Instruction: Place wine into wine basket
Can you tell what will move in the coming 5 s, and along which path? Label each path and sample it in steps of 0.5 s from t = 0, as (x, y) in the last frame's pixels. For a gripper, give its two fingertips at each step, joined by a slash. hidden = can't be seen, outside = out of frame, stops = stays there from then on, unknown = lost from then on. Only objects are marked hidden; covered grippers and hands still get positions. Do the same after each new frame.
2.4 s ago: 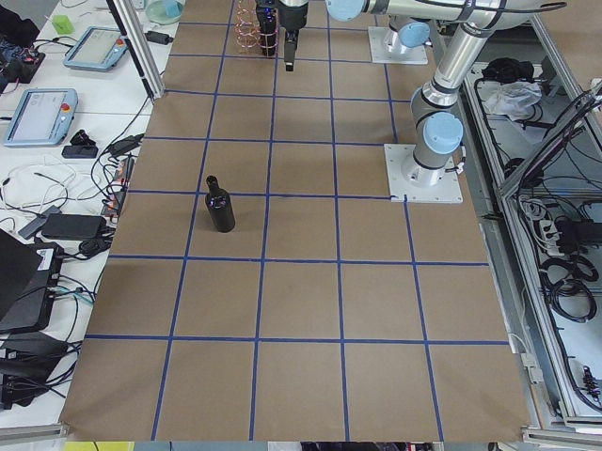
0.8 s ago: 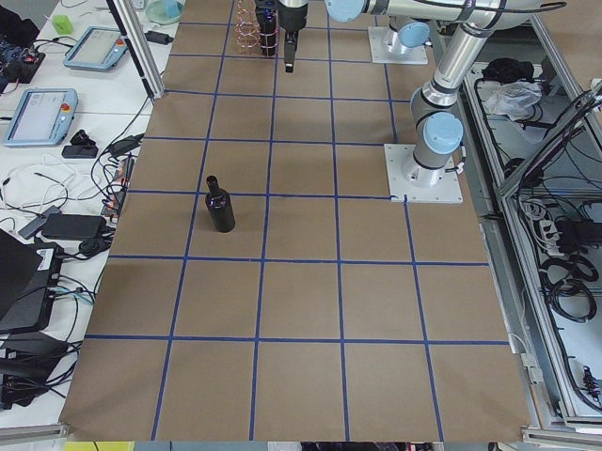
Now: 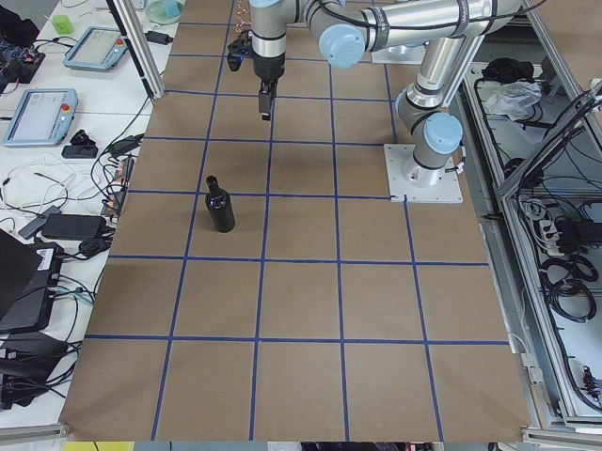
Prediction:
dark wine bottle: (219, 207) (219, 207) (219, 207) (219, 207) (219, 207) (219, 207) (220, 207) (221, 206) (223, 200) (237, 170) (253, 136)
robot's left gripper: (268, 117)/(273, 96) (244, 155)/(251, 131) (224, 187)/(231, 162) (213, 195)/(220, 170) (206, 200)/(212, 177) (206, 199)/(211, 177) (207, 198)/(212, 180) (213, 194)/(215, 185) (215, 189)/(217, 180) (218, 154)/(220, 146) (238, 117)/(240, 110)

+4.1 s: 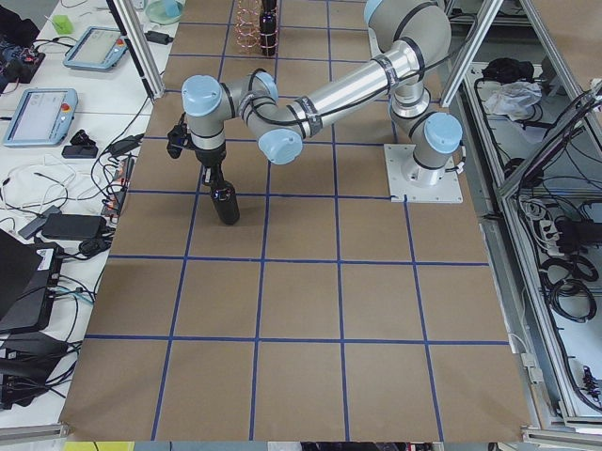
dark wine bottle: (224, 199) (240, 165) (256, 130) (273, 107) (291, 96) (298, 95) stops
robot's left gripper: (215, 187)/(217, 178) (221, 147)/(223, 139) (242, 112)/(244, 105) (270, 86)/(271, 79) (287, 76)/(288, 70) (293, 80)/(294, 74) (291, 80)/(293, 71) (281, 73)/(284, 55) (265, 85)/(265, 65) (267, 100)/(266, 80) (279, 106)/(277, 86)

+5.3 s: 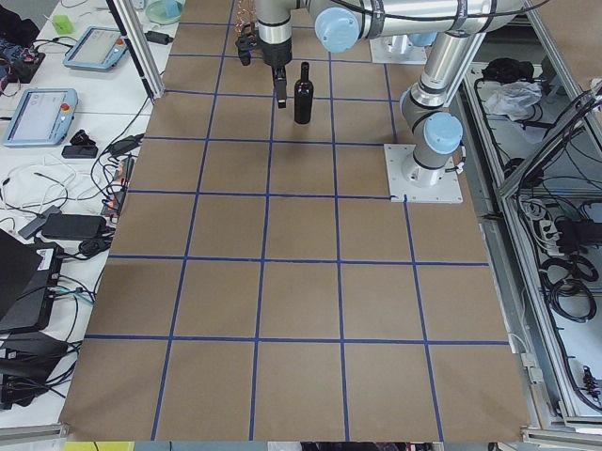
robot's left gripper: (282, 107)/(280, 87) (284, 110)/(282, 90) (284, 112)/(282, 92) (284, 113)/(282, 92) (284, 112)/(282, 92) (284, 113)/(282, 92) (285, 113)/(283, 93) (286, 113)/(284, 93) (288, 114)/(286, 94) (288, 119)/(287, 97) (289, 119)/(288, 98)
robot's right gripper: (300, 8)/outside (305, 50)/(310, 36) (308, 73)/(312, 59) (310, 83)/(314, 68) (306, 84)/(310, 70) (303, 83)/(306, 72) (303, 83)/(305, 74) (303, 83)/(305, 74) (302, 82)/(304, 75) (303, 83)/(305, 77) (306, 84)/(308, 79)

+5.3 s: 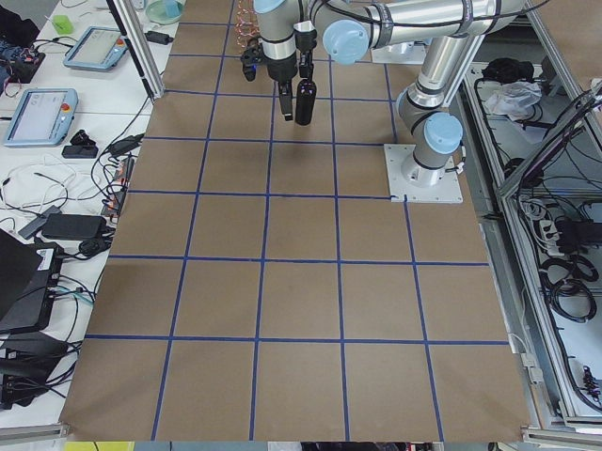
dark wine bottle: (306, 98) (304, 79) (303, 67) hidden hidden hidden hidden hidden (265, 9) (266, 12) (267, 17)
robot's left gripper: (289, 120)/(288, 98) (289, 120)/(289, 98) (288, 120)/(289, 98) (287, 116)/(287, 94) (288, 99)/(287, 77) (293, 86)/(293, 66) (297, 87)/(297, 66) stops
robot's right gripper: (306, 84)/(308, 79) (305, 70)/(307, 65) (301, 32)/(303, 28) outside outside outside outside outside outside stops

